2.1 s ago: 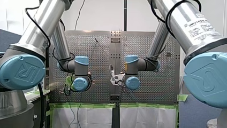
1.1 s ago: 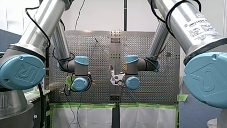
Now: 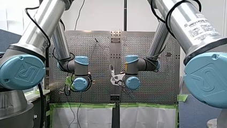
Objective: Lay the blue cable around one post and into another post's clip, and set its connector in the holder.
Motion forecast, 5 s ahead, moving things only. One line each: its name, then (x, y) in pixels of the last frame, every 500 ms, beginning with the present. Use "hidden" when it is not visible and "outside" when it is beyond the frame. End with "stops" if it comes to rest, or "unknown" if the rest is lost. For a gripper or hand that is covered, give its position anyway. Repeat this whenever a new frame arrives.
robot's right gripper: (123, 76) (123, 76) (123, 76) (123, 76) (123, 76) (123, 76) (123, 76) (123, 76) (123, 76) (123, 82) (123, 82)

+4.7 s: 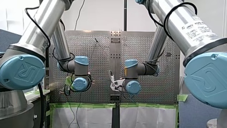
blue cable: (81, 101) (80, 101) (82, 101) (88, 97) (92, 89) (93, 81) (89, 79) (86, 77) (86, 78) (88, 78) (91, 75)
robot's left gripper: (89, 78) (88, 83) (89, 83) (96, 76) (98, 63) (97, 48) (92, 39) (87, 30) (86, 35) (86, 32) (87, 27)
robot's right gripper: (123, 82) (123, 82) (123, 82) (125, 76) (124, 61) (125, 44) (125, 31) (122, 35) (121, 39) (123, 35) (122, 28)

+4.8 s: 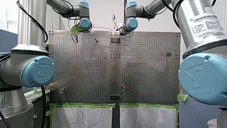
blue cable: (92, 77) (89, 72) (90, 74) (90, 80) (93, 81) (95, 80) (96, 80) (97, 76) (98, 74) (99, 74) (102, 75)
robot's left gripper: (86, 28) (86, 25) (85, 29) (88, 43) (89, 48) (89, 48) (89, 48) (89, 48) (88, 48) stops
robot's right gripper: (122, 32) (121, 25) (121, 28) (124, 38) (129, 44) (133, 50) (134, 54) (140, 63) (142, 77) (146, 92) (151, 102)

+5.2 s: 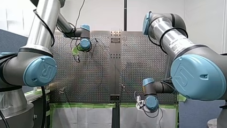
robot's right gripper: (152, 108) (159, 117) (164, 121) (165, 127) outside outside outside outside (160, 120) (158, 111) (156, 98)

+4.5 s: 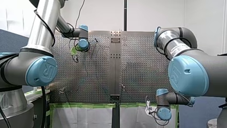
robot's left gripper: (85, 48) (86, 48) (86, 48) (86, 48) (85, 49) (85, 52) (87, 53) (86, 53) (85, 51) (87, 51) (88, 49)
robot's right gripper: (158, 111) (156, 98) (157, 90) (158, 92) stops

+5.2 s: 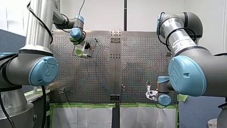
robot's left gripper: (88, 48) (88, 47) (86, 44) (84, 44) (91, 46) (93, 60) (93, 75) (100, 79) (114, 78) (117, 78) (114, 84)
robot's right gripper: (158, 93) (158, 93) (158, 93) (158, 93) (157, 93) (156, 93) (154, 93) (153, 94) (151, 91) (152, 84) (150, 83)

